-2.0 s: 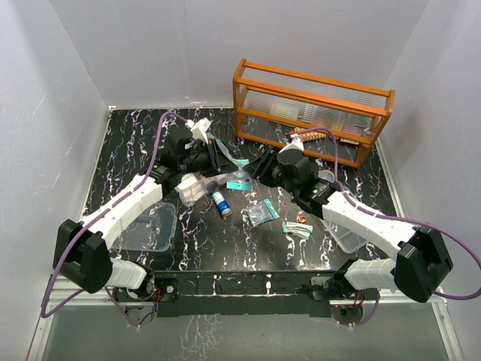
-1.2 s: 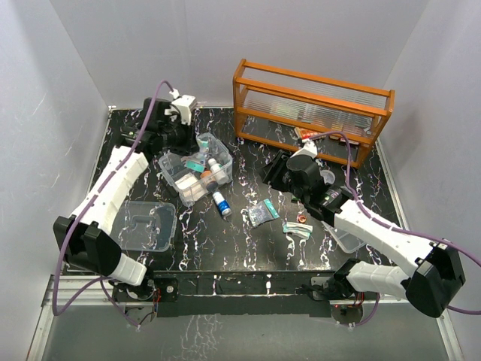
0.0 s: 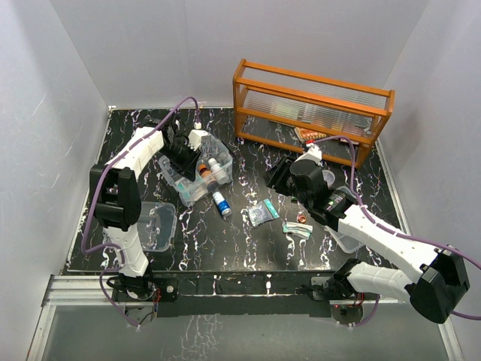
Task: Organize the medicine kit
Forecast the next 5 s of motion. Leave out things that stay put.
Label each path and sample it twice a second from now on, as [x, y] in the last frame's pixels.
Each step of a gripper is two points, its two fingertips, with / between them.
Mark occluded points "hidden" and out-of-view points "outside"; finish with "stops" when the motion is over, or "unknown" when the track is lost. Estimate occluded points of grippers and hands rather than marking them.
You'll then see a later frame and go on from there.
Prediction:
teal-topped bag of pale supplies: [183, 179] [187, 186] [187, 186] [186, 183] [186, 183] [189, 186] stops
robot's left gripper: [192, 178]/[194, 180] [193, 179]/[195, 181] [190, 164]/[197, 171] [187, 161]/[193, 165] [186, 174]/[189, 175] [191, 184]/[194, 186] [193, 185]/[195, 187] [190, 156]/[198, 161] [170, 137]/[187, 142] [176, 162]/[193, 163] [179, 163]/[196, 165]
robot's right gripper: [263, 174]/[273, 177] [263, 174]/[273, 177] [264, 173]/[273, 176] [264, 173]/[273, 177] [264, 174]/[273, 177] [264, 175]/[273, 179] [264, 175]/[274, 179] [265, 178]/[274, 182] [265, 204]/[276, 209] [258, 214]/[270, 219] [254, 206]/[264, 207]

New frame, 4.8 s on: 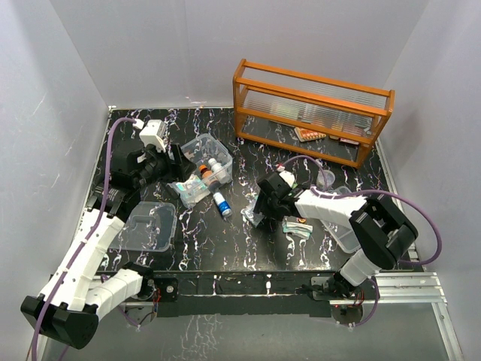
teal-topped clear bag: [255, 211] [253, 208] [254, 205] [245, 192] [241, 191] [238, 189] [238, 181] [234, 163] [193, 154] [187, 160] [191, 174]
robot's left gripper: [178, 163]/[195, 164] [180, 165]/[197, 166] [192, 184]/[206, 183] [214, 198]/[226, 196] [227, 199]/[236, 196] [233, 193]/[238, 190] [235, 193]/[237, 193] [229, 167]/[232, 169] [186, 156]/[189, 158] [181, 161]/[184, 163] [187, 182]/[189, 184]
robot's right gripper: [256, 211]/[268, 215] [252, 205]/[260, 205] [259, 211]/[264, 211] [247, 195]/[252, 195] [244, 191]/[248, 191] [242, 191]/[245, 191] [246, 190]/[255, 191] [261, 187]/[271, 190] [263, 190]/[273, 192] [261, 193]/[271, 195] [259, 193]/[269, 196]

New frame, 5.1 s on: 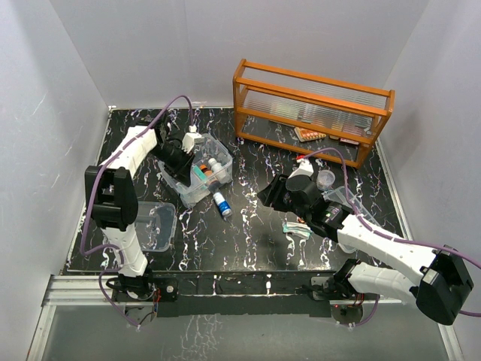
teal-topped clear bag: [192, 176] [195, 184] [196, 184] [196, 183] [194, 181] [194, 180] [194, 182] [194, 183] [195, 183] [195, 183] [198, 188]
robot's left gripper: [188, 184]/[190, 186] [190, 187]/[193, 190] [189, 182]/[194, 186] [191, 189]/[193, 190] [190, 182]/[192, 184] [190, 183]/[192, 184] [187, 184]/[191, 187] [185, 176]/[192, 183] [172, 146]/[188, 155] [169, 156]/[183, 160] [173, 168]/[185, 170]

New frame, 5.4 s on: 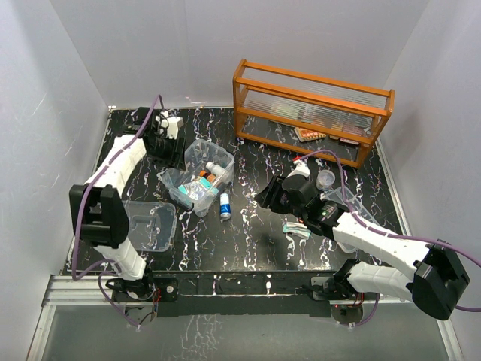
teal-topped bag of pale supplies: [191, 190] [191, 190] [191, 190] [191, 190] [194, 196] stops
robot's left gripper: [172, 167]/[185, 169] [186, 155]/[199, 159] [187, 175]/[194, 177] [184, 176]/[186, 177] [184, 184]/[185, 185] [189, 191]/[191, 191] [190, 178]/[192, 179] [184, 155]/[195, 158] [173, 163]/[193, 167] [171, 166]/[194, 170] [177, 170]/[200, 173]
robot's right gripper: [256, 197]/[266, 199] [256, 197]/[266, 200] [257, 198]/[267, 200] [257, 198]/[267, 201] [258, 200]/[268, 203] [258, 200]/[268, 203] [261, 197]/[271, 200] [276, 188]/[292, 192] [251, 204]/[267, 206] [227, 209]/[239, 212] [224, 208]/[229, 209]

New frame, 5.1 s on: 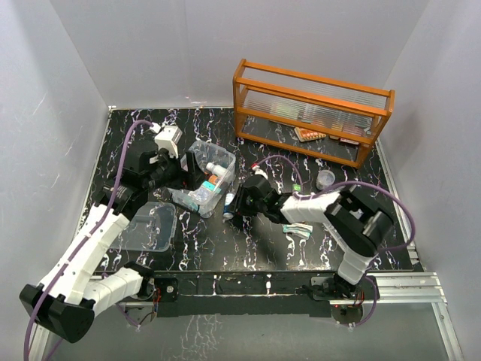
blue and white bottle: [229, 206] [234, 185] [228, 183] [225, 180] [206, 169] [197, 172] [192, 175] [188, 183] stops
robot's left gripper: [186, 172]/[207, 176] [213, 176]/[228, 178] [225, 177]/[232, 176] [227, 176]/[229, 176] [203, 161]/[207, 164] [193, 164]/[198, 166] [189, 171]/[194, 174] [184, 178]/[191, 182] [184, 180]/[190, 183] [192, 161]/[201, 164] [176, 160]/[193, 164]
robot's right gripper: [228, 208]/[232, 209] [234, 188]/[238, 188] [228, 186]/[231, 185] [225, 190]/[232, 187] [236, 190]/[247, 188] [238, 193]/[250, 192] [239, 195]/[251, 194] [241, 196]/[253, 195] [243, 196]/[255, 196] [265, 190]/[281, 194] [291, 193]/[313, 199]

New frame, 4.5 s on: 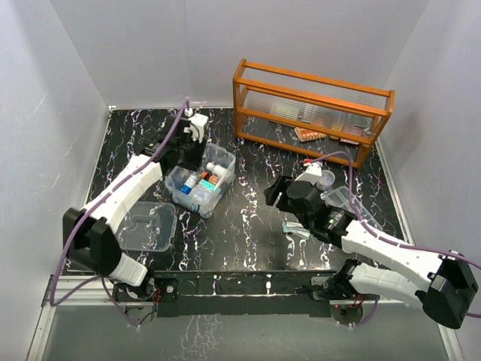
clear divided tray: [346, 220] [346, 220] [346, 220] [345, 221] [334, 221] [322, 222] [317, 222] stops
white and teal sachets: [298, 229] [298, 229] [298, 229] [298, 229] [292, 230] [286, 230] [283, 230] [283, 230] [283, 231] stops
small round red tin: hidden [301, 219] [301, 219] [301, 219] [296, 219] [290, 220] stops
robot's left gripper: [192, 161]/[201, 164] [176, 161]/[193, 164] [176, 171]/[195, 175] [186, 170]/[204, 173] [188, 169]/[205, 172] [188, 169]/[206, 172] [188, 169]/[206, 172] [187, 167]/[205, 170] stops
robot's right gripper: [266, 190]/[282, 194] [292, 193]/[313, 199] [301, 207]/[326, 217] [308, 209]/[332, 220] [295, 212]/[312, 220] [284, 209]/[296, 216] [285, 202]/[299, 206] [269, 220]/[285, 217] [267, 228]/[281, 221] [276, 220]/[280, 218] [281, 205]/[283, 204]

